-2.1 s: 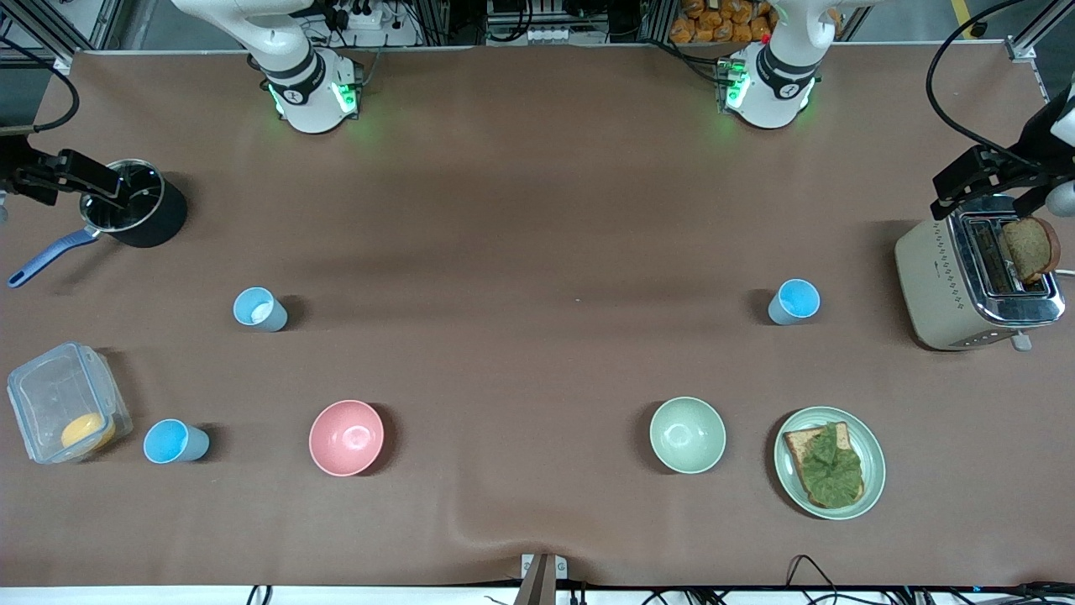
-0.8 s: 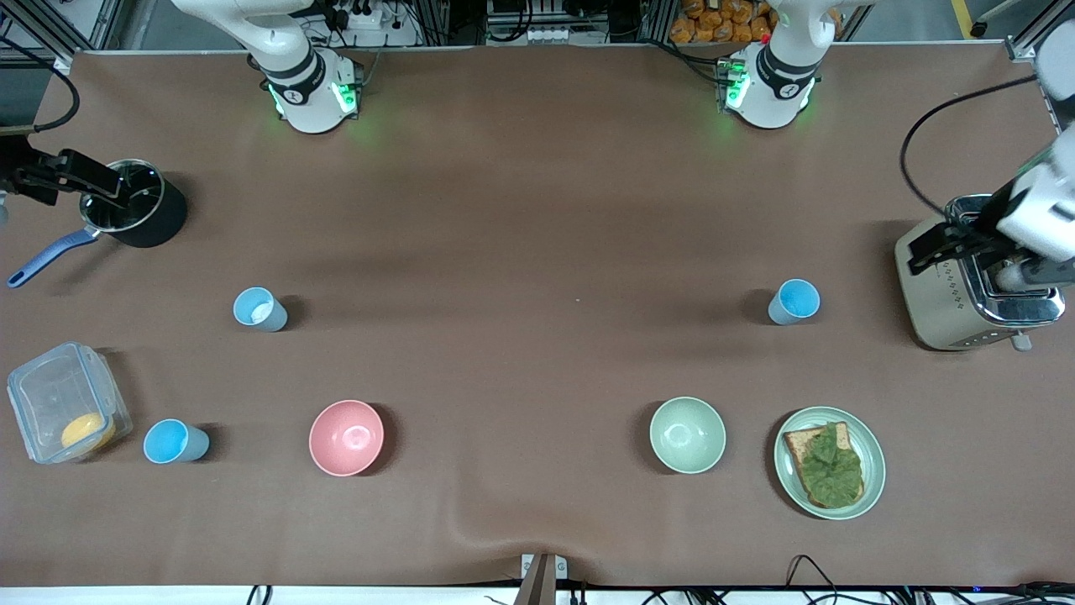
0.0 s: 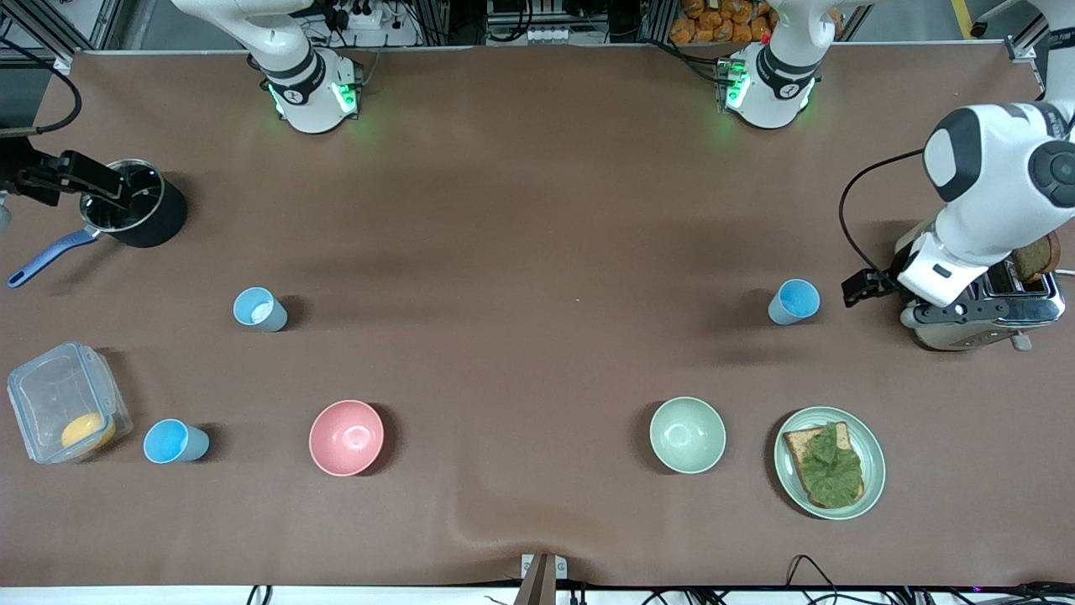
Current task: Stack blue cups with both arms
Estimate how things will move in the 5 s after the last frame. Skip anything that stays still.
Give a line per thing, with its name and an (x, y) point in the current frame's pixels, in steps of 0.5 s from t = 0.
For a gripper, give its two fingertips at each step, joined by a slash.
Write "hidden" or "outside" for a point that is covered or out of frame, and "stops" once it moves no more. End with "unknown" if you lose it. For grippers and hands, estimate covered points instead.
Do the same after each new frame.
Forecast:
light blue cup: (259, 309) (259, 309) (259, 309) (259, 309) (259, 309) (261, 310) (280, 309) (316, 306) (353, 303) hidden hidden
bright blue cup: (795, 302) (795, 302) (795, 302) (795, 302) (795, 302) (795, 302) (797, 303) (804, 303) (810, 304) (798, 296) (774, 290)
robot's left gripper: (849, 304)/(901, 300) (836, 314)/(886, 310) (817, 315)/(864, 312) (805, 306)/(850, 304) (797, 302)/(839, 300) (802, 306)/(811, 305) (808, 311)/(810, 311) (826, 319)/(828, 319) (832, 317)/(834, 317) (823, 300)/(825, 300) (791, 292)/(793, 292)
robot's right gripper: (60, 199)/(127, 201) (80, 210)/(145, 212) (167, 247)/(228, 242) (211, 280)/(265, 276) (244, 300)/(292, 297) (250, 306)/(295, 303) (266, 306)/(288, 304) (272, 304)/(273, 304) (338, 298)/(339, 298) (458, 269)/(459, 269) (507, 283)/(508, 284)

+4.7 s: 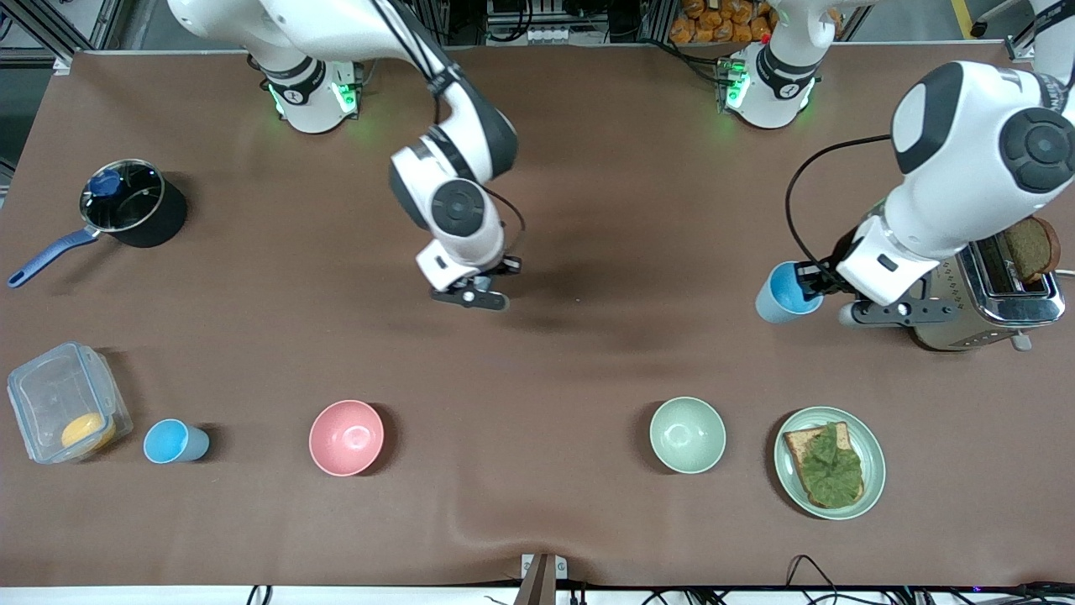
bright blue cup: (788, 292) (763, 287) (747, 279) (715, 267) (599, 248) (532, 267) (490, 281) stops
robot's left gripper: (806, 296)/(808, 296) (780, 290)/(782, 289) (774, 288)/(776, 288) (734, 267)/(736, 267) (611, 245)/(612, 244) (513, 256)/(515, 255) (502, 272)/(503, 271) (501, 271)/(502, 270) (505, 271)/(506, 270) (502, 275)/(515, 266) (541, 321)/(582, 291)
robot's right gripper: (490, 272)/(491, 272) (512, 286)/(513, 287) (508, 286)/(532, 289) (477, 286)/(525, 293) (377, 285)/(431, 292) (246, 289)/(302, 299) (114, 266)/(172, 277) (65, 231)/(125, 242) (60, 234)/(123, 238) stops

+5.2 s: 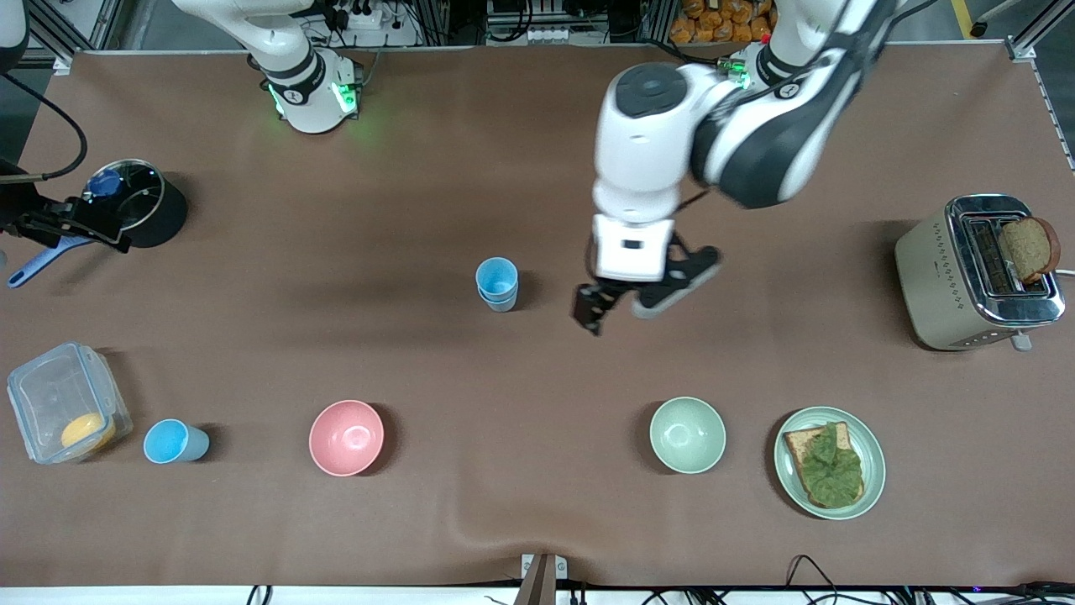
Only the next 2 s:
robot's left gripper: (594, 331)/(639, 301) (743, 320)/(803, 298) (849, 278)/(919, 266) (863, 230)/(936, 227) (883, 216)/(954, 217)

